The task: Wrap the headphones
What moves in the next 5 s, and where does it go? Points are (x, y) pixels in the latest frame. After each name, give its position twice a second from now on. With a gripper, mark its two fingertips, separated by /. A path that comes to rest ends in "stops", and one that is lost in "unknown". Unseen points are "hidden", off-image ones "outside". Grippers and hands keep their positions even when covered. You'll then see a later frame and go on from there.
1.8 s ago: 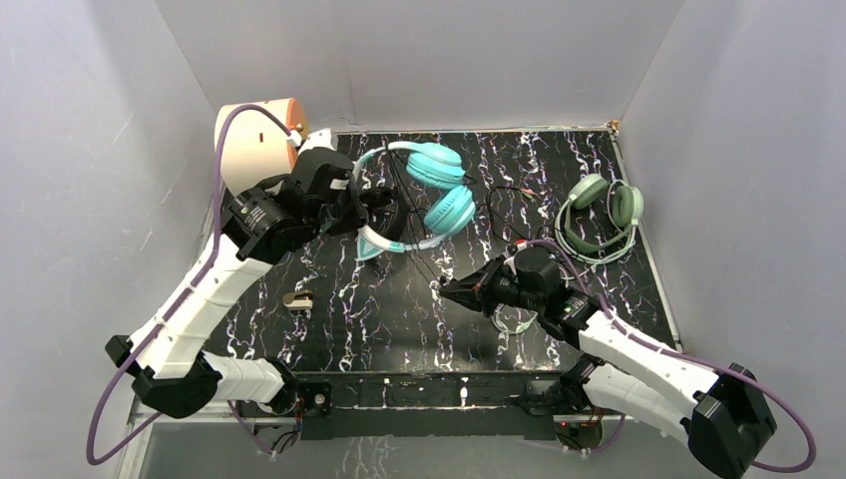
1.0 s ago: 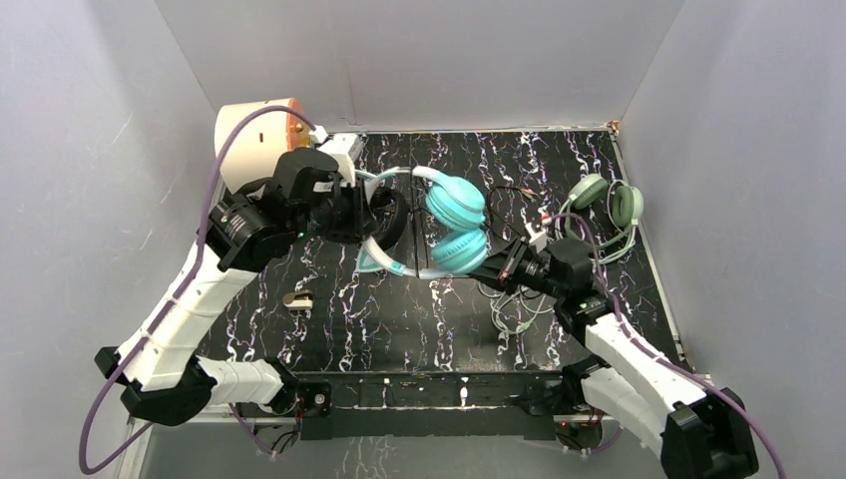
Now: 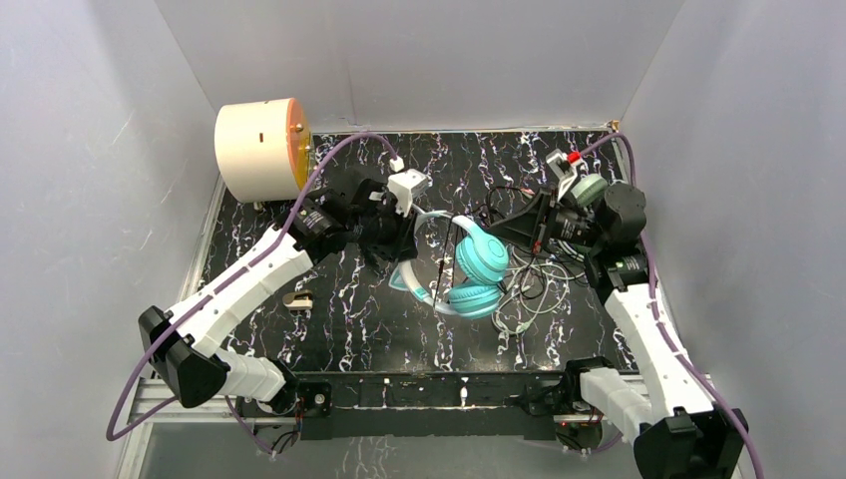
teal and white cat-ear headphones: (455, 266) (448, 272) (442, 276) (440, 273) (451, 292) (437, 281) (432, 265) (421, 258) (416, 256) stops
robot's left gripper: (413, 254)/(416, 257) (412, 257)/(415, 260) (402, 263)/(405, 265) (395, 262)/(399, 264) (415, 306)/(418, 306) (393, 278)/(397, 279) (383, 273)/(388, 273) (370, 285)/(374, 283) (364, 293)/(368, 291) (363, 293)/(367, 290) (366, 299)/(371, 296)
robot's right gripper: (487, 226)/(487, 226) (487, 218)/(487, 217) (488, 212)/(488, 212) (483, 219)/(483, 219) (478, 226)/(478, 226) (480, 234)/(480, 234) (480, 245)/(480, 245) (470, 278)/(477, 280) (448, 243)/(471, 225) (384, 343)/(386, 299) (385, 312)/(384, 276)

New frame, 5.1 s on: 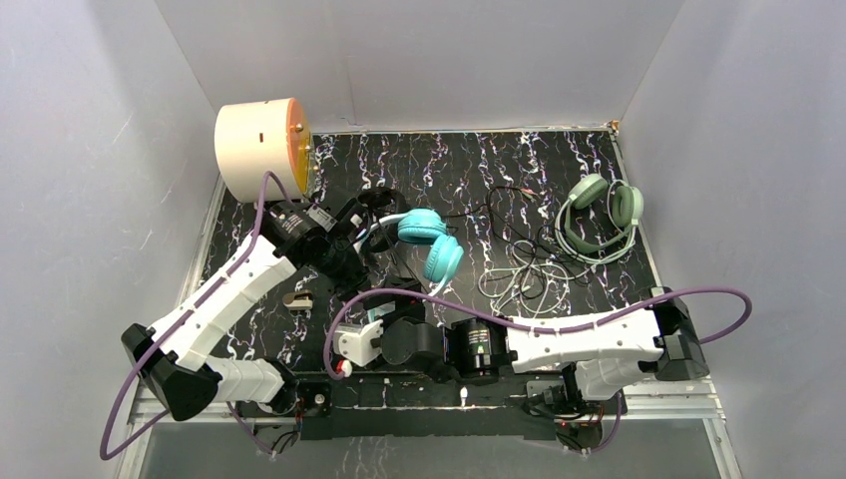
teal and white cat-ear headphones: (411, 258) (410, 257) (409, 257) (411, 253) (414, 249) (423, 234) hidden (457, 216) (452, 215) stops
robot's left gripper: (366, 299)/(370, 296) (369, 301)/(373, 298) (368, 300)/(372, 297) (347, 307)/(375, 286) (324, 264)/(359, 237) (312, 250)/(337, 240) (386, 262)/(408, 269) (424, 289)/(441, 314) (438, 275)/(458, 301) (457, 275)/(465, 283) (462, 267)/(478, 288)
robot's right gripper: (386, 315)/(386, 278) (382, 302)/(380, 274) (381, 291)/(380, 281) (382, 287)/(381, 276) (392, 276)/(394, 264) (410, 237)/(416, 225) (421, 216)/(429, 205) (423, 218)/(430, 208) (419, 221)/(426, 210) stops

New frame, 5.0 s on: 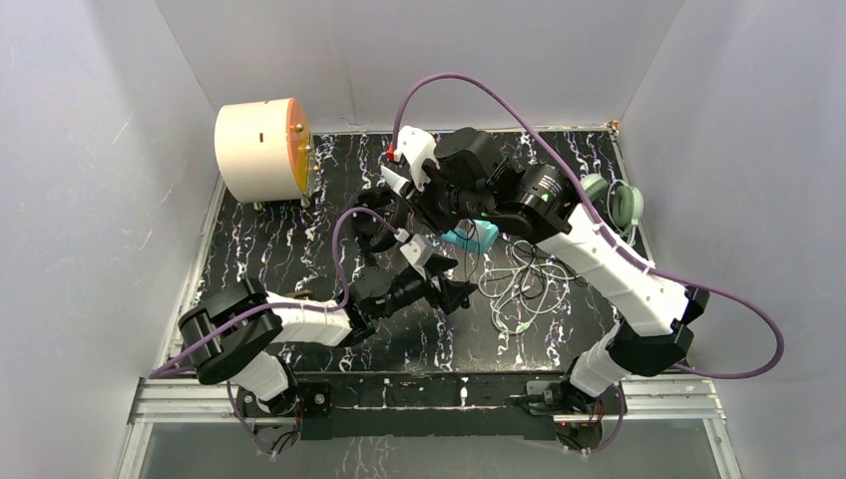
teal and white cat-ear headphones: (447, 213) (447, 213) (447, 211) (447, 211) (451, 212) (458, 217) (456, 244) (452, 273) (442, 309) stops
robot's left gripper: (459, 264)/(478, 285) (464, 268)/(477, 287) (437, 263)/(457, 283) (447, 264)/(470, 287) (463, 277)/(466, 280) (462, 294)/(465, 298) (425, 301)/(429, 304) (396, 297)/(400, 299) (386, 331)/(391, 332) (380, 329)/(385, 329) (383, 336)/(388, 336)
robot's right gripper: (415, 216)/(423, 205) (415, 216)/(423, 205) (415, 213)/(423, 202) (415, 213)/(423, 202) (415, 213)/(423, 202) (419, 217)/(426, 206) (438, 216)/(446, 206) (436, 255)/(441, 246) (438, 277)/(439, 276) (433, 287)/(433, 288) (430, 283)/(432, 285)

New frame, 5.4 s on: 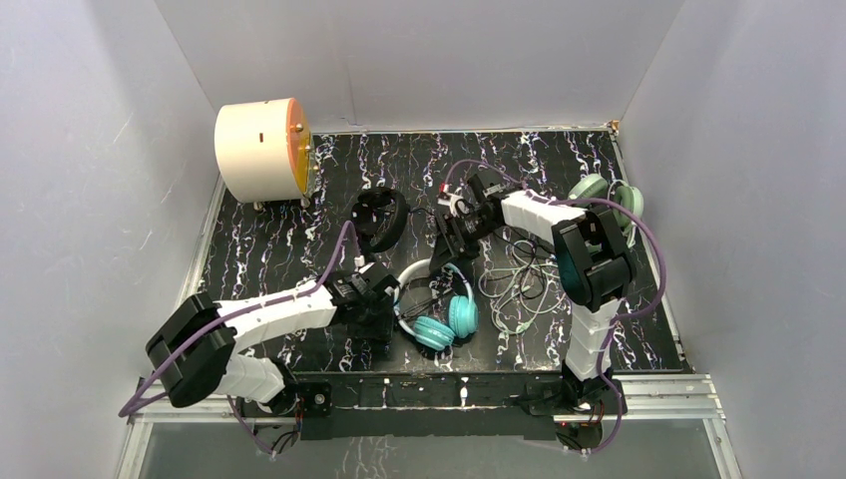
teal and white cat-ear headphones: (436, 306) (436, 302) (436, 302) (428, 303) (414, 304) stops
black headset with microphone: (379, 218) (379, 218) (379, 218) (379, 218) (380, 218) (385, 214) (387, 209) (370, 188) (375, 183) (398, 191) (422, 200)
robot's left gripper: (370, 337)/(387, 338) (360, 326)/(392, 325) (363, 271)/(400, 268) (360, 237)/(400, 233) (368, 239)/(405, 244) (367, 224)/(386, 231) (368, 215)/(377, 218) (364, 192)/(374, 195) (344, 159)/(352, 156) (376, 167)/(375, 162) (407, 192)/(406, 189)
robot's right gripper: (429, 268)/(444, 269) (442, 250)/(467, 246) (462, 291)/(487, 286) (448, 297)/(466, 299) (462, 262)/(489, 259) (471, 260)/(500, 253) (476, 263)/(505, 255) (482, 253)/(513, 244) (485, 226)/(513, 217) (492, 204)/(506, 191) (469, 197)/(473, 190)

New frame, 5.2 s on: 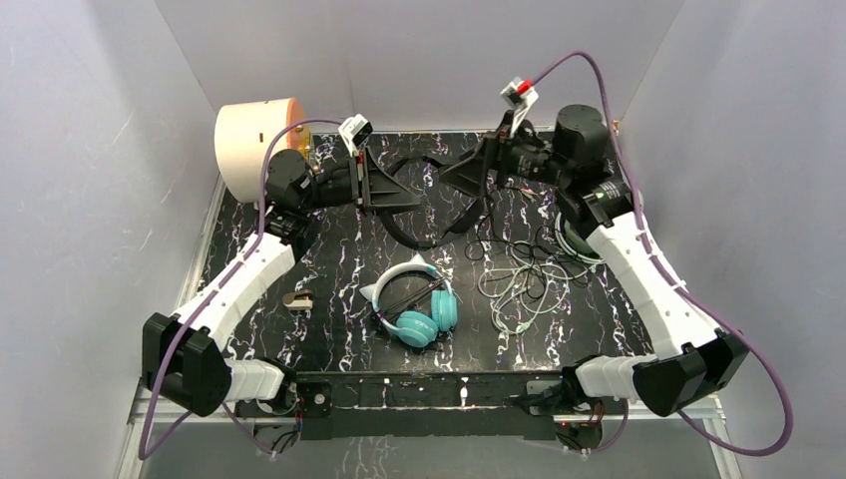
black headset with microphone: (430, 202) (409, 210) (405, 214) (415, 221) (422, 225) (434, 225) (438, 231) (436, 234) (430, 225) (390, 159) (362, 102)
robot's left gripper: (423, 204)/(422, 200) (425, 204)/(424, 203) (429, 203)/(429, 202) (446, 221)/(446, 220) (447, 214)/(449, 207) (387, 205)/(420, 201) (404, 214)/(428, 217) (398, 221)/(401, 222) (376, 219)/(379, 219) (342, 180)/(345, 178) (345, 119)/(347, 116)
robot's right gripper: (439, 175)/(457, 158) (441, 195)/(467, 171) (436, 210)/(456, 184) (418, 189)/(428, 164) (422, 189)/(422, 189) (444, 182)/(445, 180) (449, 208)/(450, 207) (445, 204)/(448, 201) (429, 176)/(461, 151) (495, 160)/(529, 149) (481, 217)/(501, 197)

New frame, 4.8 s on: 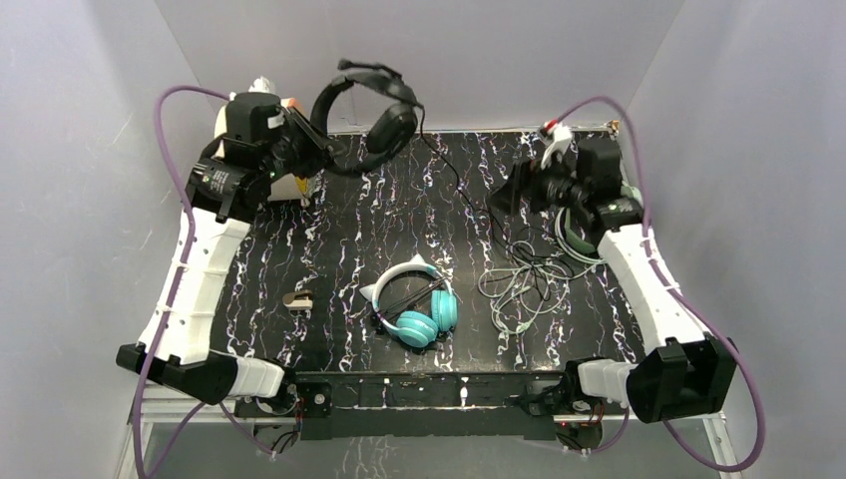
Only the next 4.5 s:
black headset with microphone: (366, 119) (358, 87) (352, 60) (337, 50) (325, 57) (335, 67) (357, 81) (369, 90) (371, 86) (374, 82)
robot's left gripper: (343, 149)/(345, 147) (347, 113)/(349, 110) (356, 82)/(357, 78) (308, 81)/(309, 78) (314, 93)/(315, 90) (318, 102)/(320, 99) (345, 118)/(347, 115) (361, 128)/(363, 125) (370, 125)/(371, 122) (378, 121)/(379, 118)
robot's right gripper: (486, 198)/(512, 190) (478, 223)/(495, 201) (452, 224)/(460, 214) (483, 94)/(483, 94) (492, 173)/(492, 173) (487, 165)/(487, 165) (501, 209)/(517, 206) (441, 212)/(458, 183) (428, 225)/(439, 198) (420, 221)/(428, 197)

